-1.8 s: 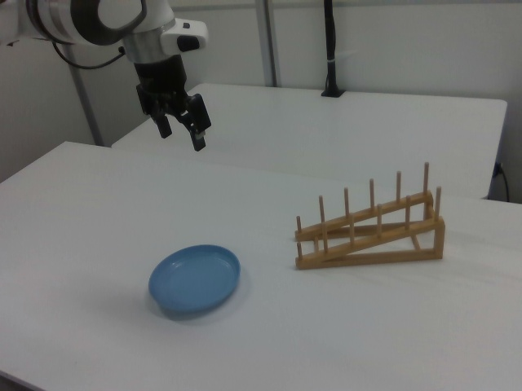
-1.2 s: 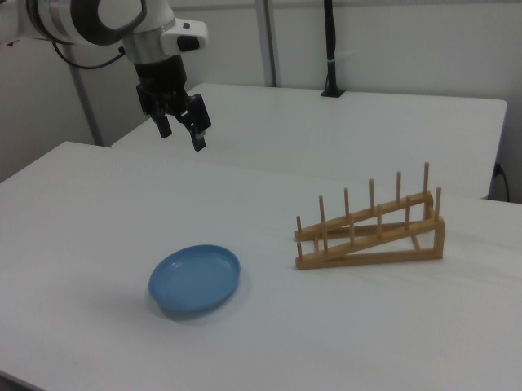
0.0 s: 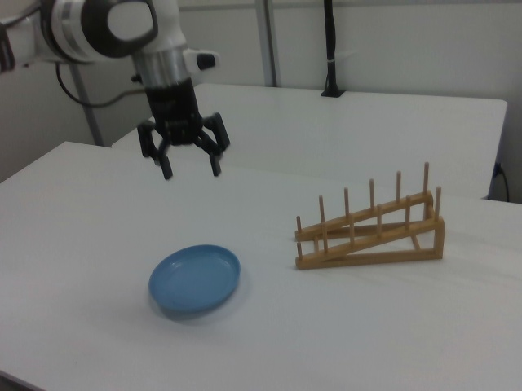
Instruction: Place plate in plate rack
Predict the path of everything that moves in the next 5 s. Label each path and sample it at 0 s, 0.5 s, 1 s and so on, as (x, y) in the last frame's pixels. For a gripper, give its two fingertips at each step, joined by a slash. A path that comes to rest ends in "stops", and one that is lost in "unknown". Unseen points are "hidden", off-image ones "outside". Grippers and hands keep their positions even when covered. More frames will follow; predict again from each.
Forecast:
blue plate: (194, 279) (194, 279) (194, 279) (194, 279) (197, 270) (201, 262) (207, 242) (215, 220) (254, 183) (295, 145) (336, 108)
gripper: (217, 175)/(172, 178) (262, 237)/(221, 240) (275, 272)/(238, 270) (265, 272)/(230, 268) (247, 280)/(230, 276) (242, 275)/(235, 274) (241, 244)/(240, 244) (245, 215)/(243, 215) (258, 176)/(257, 175) (299, 130)/(297, 130) (360, 106)/(359, 106)

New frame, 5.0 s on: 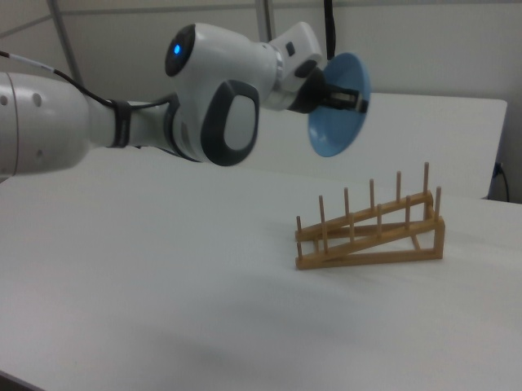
blue plate: (339, 105) (364, 111) (388, 116) (413, 122) (403, 129) (396, 137) (402, 149) (399, 140) (394, 134) (386, 129) (376, 127)
gripper: (366, 106)/(364, 106) (414, 114)/(412, 113) (432, 114)/(430, 113) (441, 131)/(439, 130) (430, 135)/(428, 134) (422, 148)/(420, 148) (427, 159)/(425, 159) (426, 152)/(424, 151) (421, 142)/(419, 141) (406, 147)/(404, 147) (403, 131)/(401, 130)

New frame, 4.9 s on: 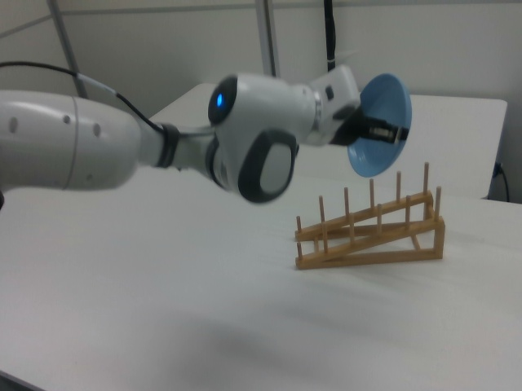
blue plate: (379, 125) (361, 133) (347, 138) (351, 133) (355, 133) (358, 144) (362, 155) (363, 166) (362, 173) (361, 181) (359, 184)
gripper: (406, 135)/(404, 134) (381, 145)/(379, 144) (370, 144)/(368, 143) (370, 119)/(368, 120) (366, 83)/(365, 85) (361, 101)/(360, 103) (362, 115)/(362, 117) (362, 122)/(361, 124) (364, 133)/(363, 135) (365, 125)/(360, 143) (364, 114)/(355, 147)

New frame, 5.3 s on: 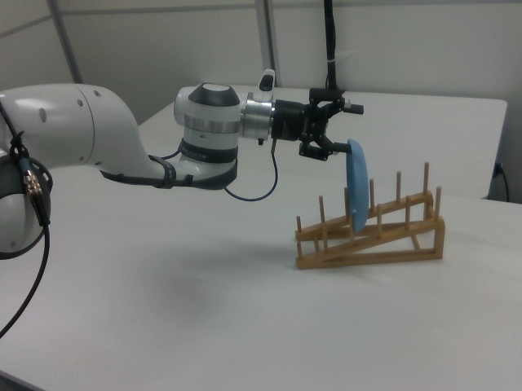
blue plate: (357, 186) (358, 183) (358, 181) (358, 178) (362, 181) (366, 183) (366, 187) (366, 191) stops
gripper: (363, 111)/(353, 147) (362, 107)/(352, 140) (361, 102)/(354, 135) (361, 108)/(356, 141) (353, 119)/(347, 150) (338, 129)/(329, 155) (295, 131)/(279, 142) (237, 145)/(224, 139) (178, 142)/(165, 128) (199, 143)/(171, 131) (225, 143)/(190, 134)

